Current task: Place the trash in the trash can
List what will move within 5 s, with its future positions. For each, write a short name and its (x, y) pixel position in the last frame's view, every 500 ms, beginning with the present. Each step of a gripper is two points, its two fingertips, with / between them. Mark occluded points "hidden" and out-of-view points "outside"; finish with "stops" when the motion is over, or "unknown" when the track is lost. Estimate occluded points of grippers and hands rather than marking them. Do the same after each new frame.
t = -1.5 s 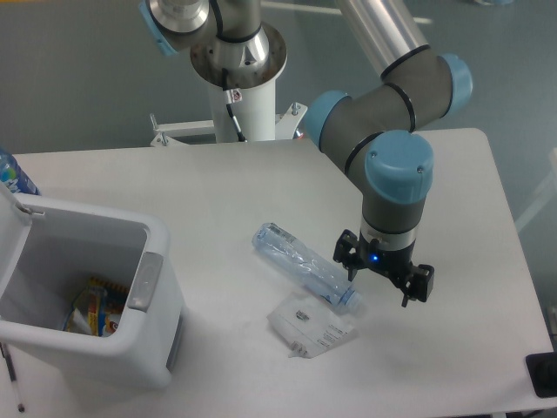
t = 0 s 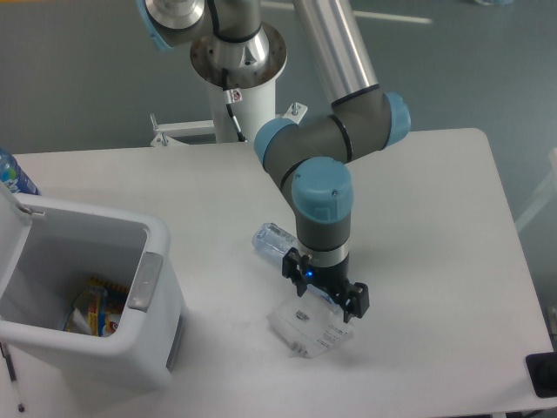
white plastic wrapper: (311, 326) (311, 326) (311, 326) (314, 334) (303, 339) (291, 345) (261, 328) (213, 306) (178, 300) (145, 297) (115, 294)
gripper: (350, 316)/(307, 293) (323, 310)/(283, 284) (322, 307)/(288, 285) (306, 304)/(306, 304) (305, 315)/(305, 315) (302, 314)/(302, 314) (289, 289)/(289, 289) (247, 260)/(247, 260) (161, 229)/(161, 229) (107, 217)/(106, 217) (135, 233)/(87, 197)

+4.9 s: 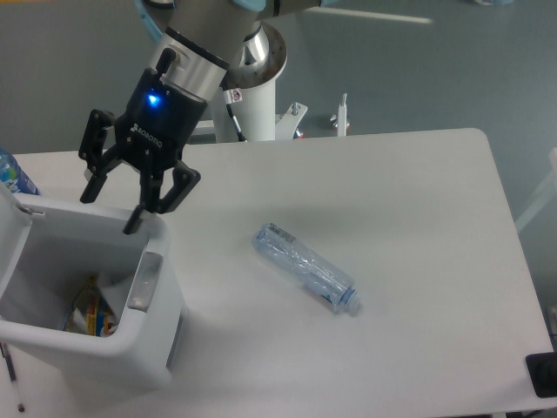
gripper: (132, 233)/(87, 199) (216, 235)/(153, 201) (289, 278)/(225, 250) (363, 304)/(305, 295) (353, 286)/(305, 295) (342, 286)/(297, 303) (348, 274)/(304, 292) (354, 271)/(312, 291) (357, 269)/(317, 291) (355, 274)/(316, 296) (348, 284)/(325, 298)

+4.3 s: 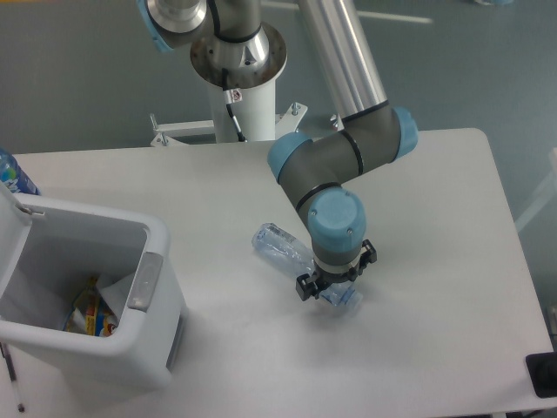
clear plastic bottle: (306, 267) (306, 267) (312, 269) (314, 279) (310, 304) (291, 307) (246, 261) (170, 251) (128, 262) (96, 275) (44, 305)
gripper: (358, 271)/(318, 293) (352, 277)/(319, 297) (345, 287)/(330, 297) (344, 299)/(329, 308) (346, 333)/(328, 342) (334, 337)/(313, 342) (287, 287)/(260, 283) (185, 272)/(152, 259) (141, 288)/(106, 273) (110, 299)/(75, 283) (52, 330)/(19, 315)

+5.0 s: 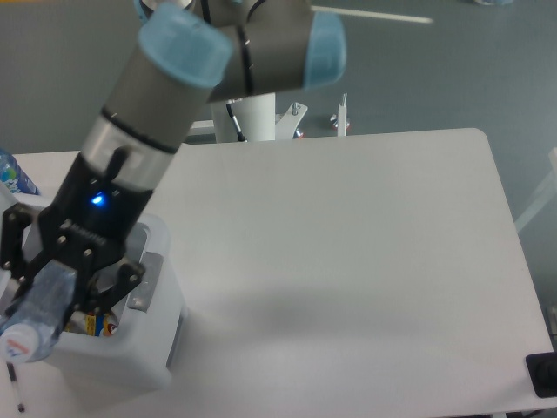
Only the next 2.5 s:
clear plastic bottle: (44, 305) (39, 298) (66, 300) (106, 306) stops
gripper: (52, 330)/(19, 315) (32, 346)/outside (71, 318)/outside (220, 295)/(145, 273) (290, 296)/(221, 275) (361, 283)/(305, 270)

